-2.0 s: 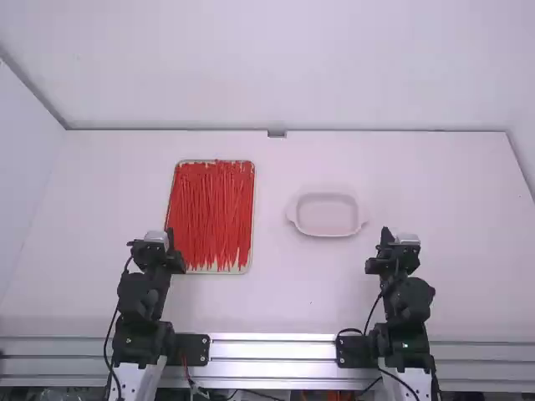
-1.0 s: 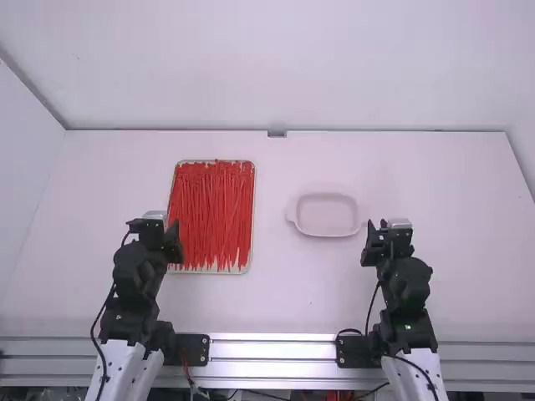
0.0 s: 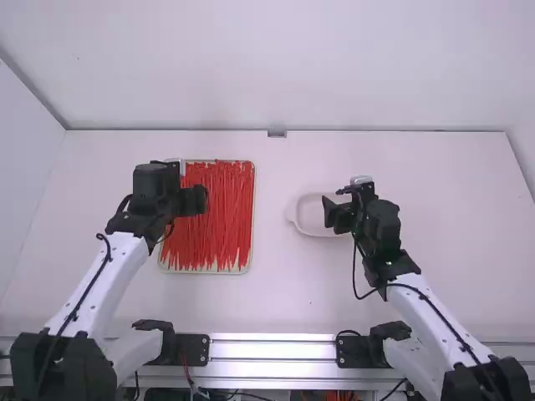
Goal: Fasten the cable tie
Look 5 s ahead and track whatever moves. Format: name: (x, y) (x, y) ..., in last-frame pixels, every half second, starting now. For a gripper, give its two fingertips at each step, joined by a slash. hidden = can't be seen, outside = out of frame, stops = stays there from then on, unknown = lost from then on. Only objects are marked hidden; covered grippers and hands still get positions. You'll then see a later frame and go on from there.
robot's left gripper: (178, 195)/(206, 193) (181, 192)/(213, 187) (181, 194)/(213, 188) (181, 183)/(214, 180) (183, 165)/(216, 163) (184, 163)/(216, 160) (187, 169)/(218, 166) (184, 168)/(207, 166) (174, 173)/(193, 169) (171, 171)/(195, 165) (174, 176)/(200, 170)
robot's right gripper: (325, 197)/(354, 192) (310, 188)/(343, 180) (309, 187)/(342, 180) (311, 204)/(343, 198) (299, 209)/(330, 200) (290, 211)/(321, 199) (291, 215)/(322, 203) stops

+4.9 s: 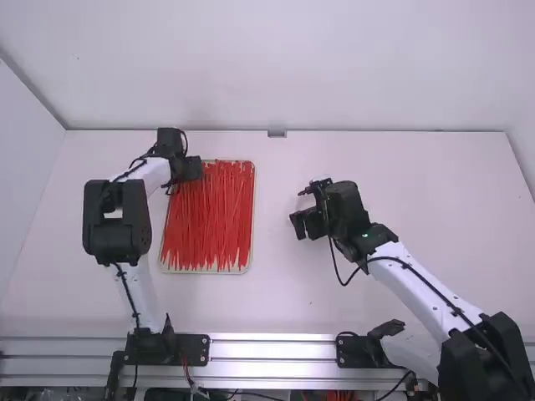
robot's left gripper: (173, 176)/(199, 169) (180, 174)/(196, 169) (181, 174)/(195, 171) (180, 175)/(191, 173) stops

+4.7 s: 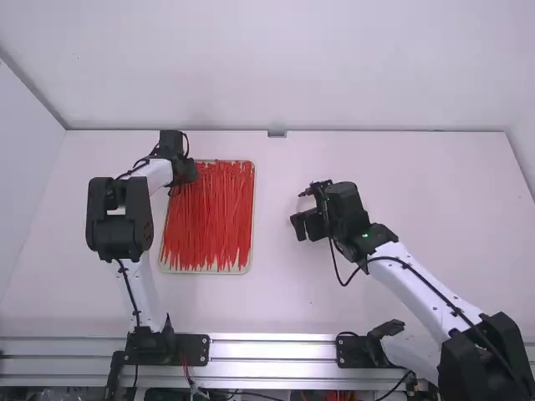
red cable tie: (189, 210) (189, 210) (189, 210) (189, 210) (191, 209) (188, 187) (178, 165) (174, 168) (187, 174) (217, 177) (254, 181)
robot's left gripper: (182, 176)/(187, 174) (184, 174)/(187, 173) (183, 175)/(189, 173) (184, 176)/(188, 175) (186, 175)/(187, 175) (181, 157)/(182, 157) (163, 105)/(164, 105) (160, 102)/(162, 101) (168, 114)/(170, 114) (213, 123)/(214, 123) (259, 132)/(260, 133)
robot's right gripper: (293, 218)/(324, 207) (293, 218)/(324, 207) (293, 218)/(324, 207) (293, 218)/(324, 207) (293, 218)/(324, 207) (293, 217)/(324, 206) (292, 212)/(324, 201) (285, 191)/(317, 179) (266, 187)/(289, 163) (255, 187)/(275, 158) (249, 179)/(273, 152)

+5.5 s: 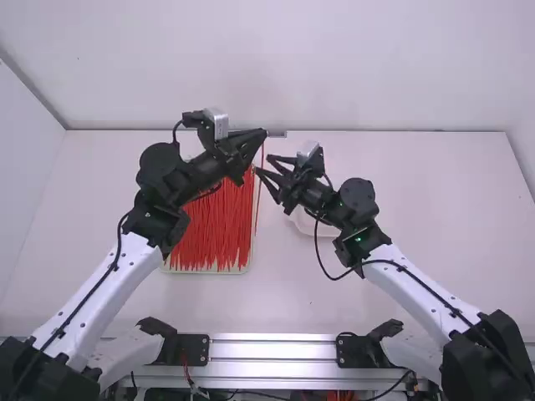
red cable tie: (260, 181) (263, 180) (266, 178) (279, 173) (297, 167) (288, 176) (287, 176) (285, 176) (280, 172) (274, 165) (268, 158)
robot's left gripper: (264, 132)/(265, 133) (265, 132)/(265, 133) (263, 130)/(268, 134) (247, 120)/(274, 139) (245, 112)/(267, 149) (271, 106)/(267, 150) (294, 130)/(286, 158) (293, 134)/(290, 147) (294, 139)/(294, 139) (285, 123)/(285, 123) (258, 104)/(258, 104)
robot's right gripper: (258, 168)/(268, 158) (263, 162)/(264, 162) (263, 161)/(263, 161) (281, 153)/(281, 153) (298, 149)/(298, 149) (291, 157)/(291, 157) (288, 158)/(288, 158) (287, 158)/(287, 158) (288, 156)/(288, 156) (286, 172)/(302, 137) (284, 177)/(303, 144)

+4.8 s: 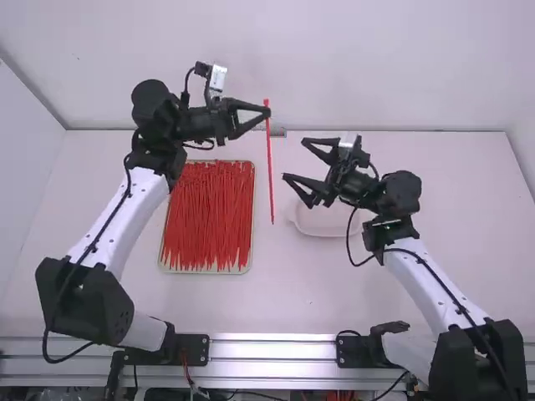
red cable tie: (270, 161) (266, 153) (264, 161) (262, 175) (263, 175) (267, 185) (270, 189) stops
robot's left gripper: (267, 110)/(267, 110) (258, 98)/(258, 98) (261, 108)/(261, 108) (262, 122)/(262, 122) (263, 122)/(263, 122) (271, 135)/(271, 135) (272, 143)/(272, 143) (272, 140)/(272, 140) (272, 141)/(272, 141) (272, 142)/(272, 142) (274, 147)/(274, 147)
robot's right gripper: (285, 174)/(303, 141) (284, 178)/(303, 145) (275, 212)/(282, 166) (276, 222)/(275, 186) (278, 222)/(277, 198) (269, 226)/(267, 213) (268, 223)/(267, 218) (268, 220)/(268, 220) (268, 220)/(268, 218) stops

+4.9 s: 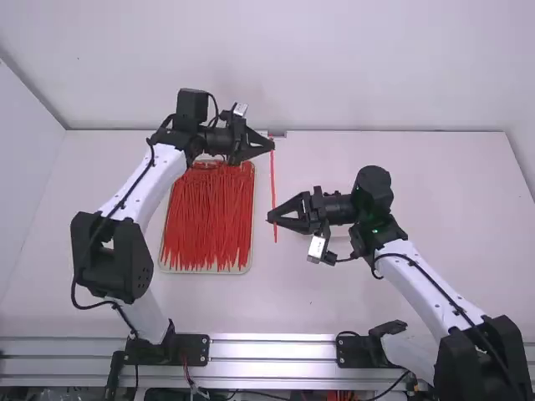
red cable tie: (273, 190) (273, 191) (273, 191) (273, 189) (275, 188) (278, 161) (278, 142) (275, 147) (276, 150) (274, 156) (272, 163)
robot's left gripper: (274, 146)/(274, 146) (274, 148)/(274, 148) (275, 147)/(275, 147) (274, 147)/(274, 147) (275, 148)/(275, 148) (278, 136)/(278, 136) (281, 108)/(281, 108) (279, 120)/(279, 120) (279, 123)/(279, 123) (279, 125)/(279, 125) (280, 145)/(280, 145)
robot's right gripper: (269, 218)/(269, 215) (269, 216)/(269, 213) (269, 214)/(269, 214) (269, 212)/(269, 212) (270, 215)/(270, 215) (276, 176)/(276, 176) (275, 152)/(275, 152) (271, 160)/(271, 160) (271, 162)/(271, 162) (268, 168)/(268, 168) (266, 176)/(266, 176)

